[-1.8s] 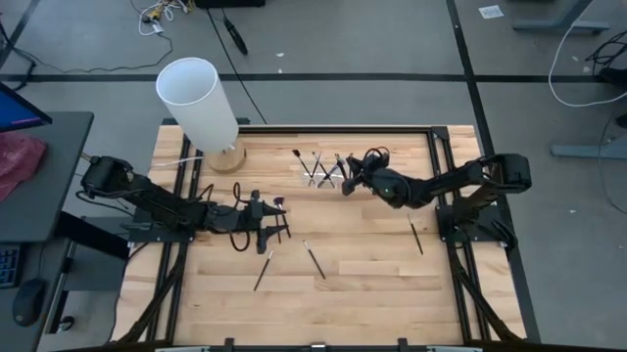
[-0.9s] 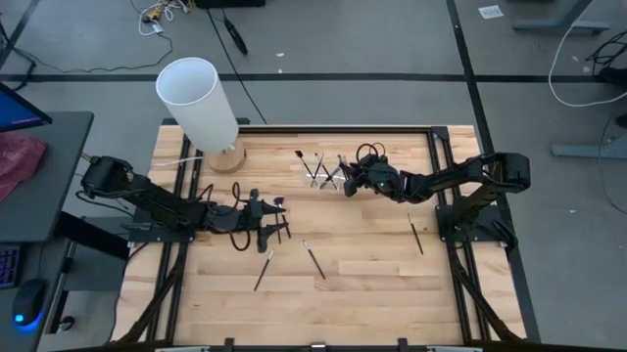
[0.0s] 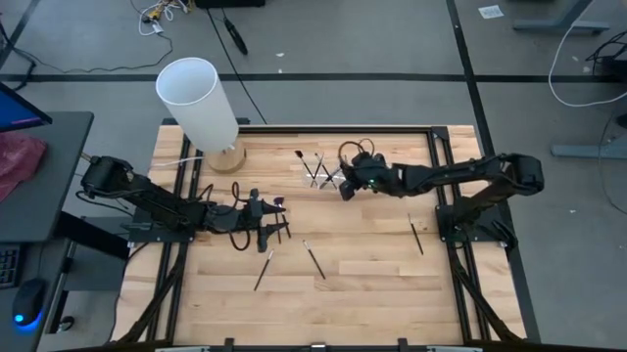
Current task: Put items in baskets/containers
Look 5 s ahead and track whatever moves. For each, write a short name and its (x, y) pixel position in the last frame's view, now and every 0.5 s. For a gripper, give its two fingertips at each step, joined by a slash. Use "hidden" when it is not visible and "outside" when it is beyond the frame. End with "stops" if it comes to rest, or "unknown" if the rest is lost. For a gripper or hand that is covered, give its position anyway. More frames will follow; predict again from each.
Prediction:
thin black makeup brush: (415, 234) (415, 234) (415, 234) (415, 234) hidden hidden hidden (409, 234) (406, 234) (394, 245) (386, 251)
robot's right gripper: (343, 172)/(346, 169) (348, 168)/(349, 168) (329, 162)/(329, 162) (325, 163)/(325, 163) (356, 218)/(356, 218) (407, 232)/(414, 228) (405, 233)/(416, 228) (400, 231)/(406, 228) (395, 232)/(396, 231) (384, 245)/(385, 244) (377, 247)/(377, 247)

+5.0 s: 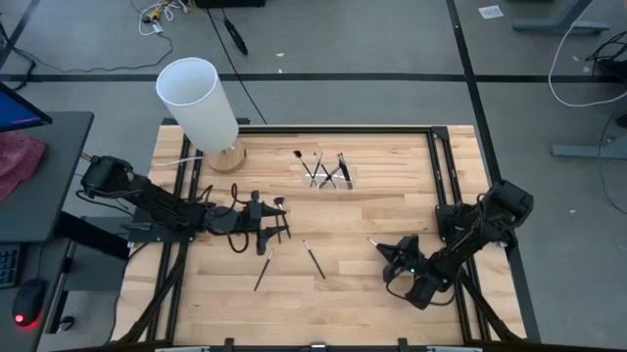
thin black makeup brush: (386, 251) (371, 246) (356, 241) (344, 237) (343, 237) (340, 236) (324, 222) (305, 174) (301, 166) stops
robot's left gripper: (287, 213)/(289, 226) (292, 223)/(291, 237) (313, 227)/(312, 241) (331, 230)/(327, 245) (334, 225)/(332, 237) (333, 235)/(333, 237) (320, 221)/(320, 222) (299, 163)/(299, 164) (299, 158)/(299, 159) (300, 162)/(301, 163) (298, 145)/(298, 147)
robot's right gripper: (377, 247)/(377, 247) (358, 245)/(358, 245) (340, 238)/(340, 237) (334, 234)/(334, 233) (333, 235)/(333, 234) (333, 236)/(333, 235) (358, 220)/(363, 213) (356, 221)/(361, 214) stops

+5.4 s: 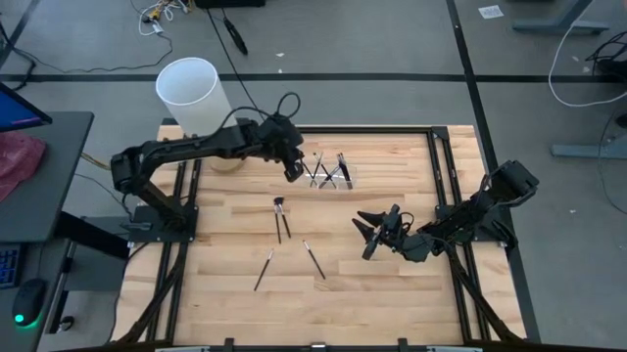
slim silver-tipped makeup brush: (264, 270) (264, 270) (264, 270) (264, 270) (264, 270) (264, 270) (264, 270) (264, 270) (260, 270) (256, 271) (243, 267)
robot's left gripper: (302, 155)/(303, 156) (310, 160)/(311, 161) (310, 162)/(312, 164) (305, 155)/(309, 161) (288, 143)/(294, 153) (278, 188)/(282, 198) (256, 223)/(261, 232) (261, 243)/(265, 253) (265, 254)/(270, 264) (259, 261)/(263, 271) (251, 254)/(253, 259)
robot's right gripper: (353, 219)/(357, 213) (353, 219)/(357, 213) (353, 219)/(357, 213) (352, 221)/(356, 215) (352, 221)/(356, 215) (352, 221)/(357, 215) (352, 220)/(357, 214) (352, 220)/(357, 214) (351, 222)/(355, 217) (349, 228)/(353, 222) (349, 232)/(352, 226)

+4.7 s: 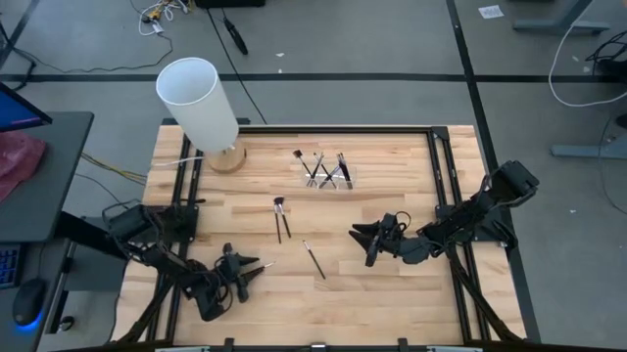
slim silver-tipped makeup brush: (255, 271) (243, 266) (243, 266) (242, 268) (242, 267) (242, 266) (241, 266) (241, 266) (242, 264) (253, 257) (269, 253)
robot's left gripper: (255, 259)/(258, 269) (252, 255)/(253, 257) (251, 263)/(251, 263) (254, 263)/(254, 264) (253, 260)/(254, 266) (246, 261)/(247, 269) (247, 257)/(248, 263) (249, 257)/(249, 258) (252, 257)/(252, 258) (264, 252)/(264, 253) (282, 254)/(282, 255)
robot's right gripper: (349, 232)/(352, 226) (349, 229)/(353, 224) (349, 230)/(353, 224) (349, 230)/(352, 225) (349, 230)/(352, 225) (349, 230)/(352, 225) (349, 230)/(352, 225) (349, 230)/(353, 225) (349, 230)/(353, 225) (349, 230)/(352, 225) (317, 251)/(319, 242)

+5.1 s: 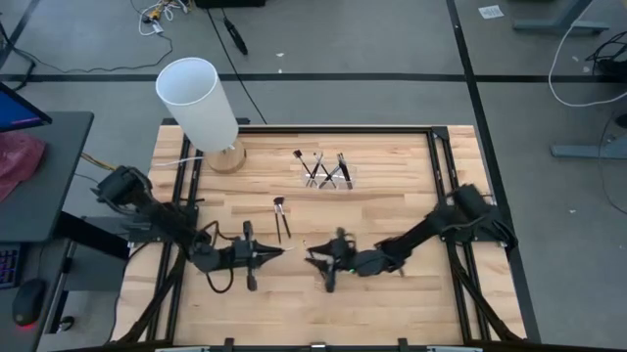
slim silver-tipped makeup brush: (272, 252) (273, 252) (273, 252) (299, 235) (337, 187) (339, 174) (335, 174) (331, 175) stops
robot's right gripper: (306, 258)/(309, 249) (287, 253)/(291, 240) (287, 252)/(288, 247) (293, 241)/(293, 241) (336, 186)/(336, 186) (340, 165)/(341, 164) (334, 173)/(334, 173) (331, 172)/(332, 171) (331, 164)/(337, 159) (314, 180)/(319, 172) (307, 260)/(309, 252)

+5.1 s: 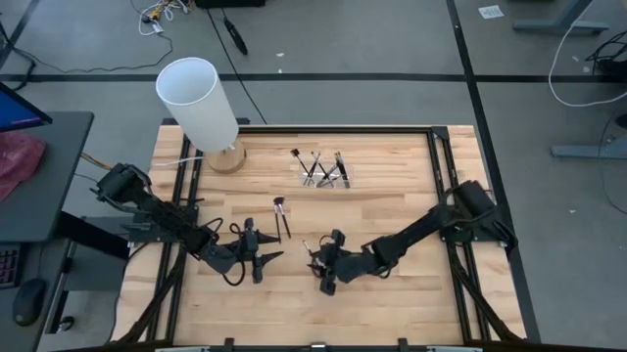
small brown-tipped makeup brush: (315, 259) (322, 255) (323, 253) (323, 249) (325, 247) (326, 246) (315, 255) (307, 258) (308, 259) (308, 261) (302, 251)
robot's left gripper: (281, 240)/(284, 252) (281, 237)/(284, 249) (281, 237)/(284, 249) (281, 237)/(284, 249) (281, 237)/(284, 249) (281, 237)/(284, 249) (285, 244)/(287, 256) (295, 249)/(295, 264) (296, 254)/(296, 261) (296, 258)/(296, 260) (297, 250)/(297, 251)
robot's right gripper: (307, 264)/(310, 255) (310, 257)/(315, 244) (318, 254)/(321, 247) (320, 251)/(321, 248) (320, 247)/(320, 246) (317, 244)/(317, 243) (306, 254)/(306, 253) (299, 260)/(299, 259) (299, 261)/(299, 261) (299, 264)/(298, 260) (310, 258)/(312, 246)

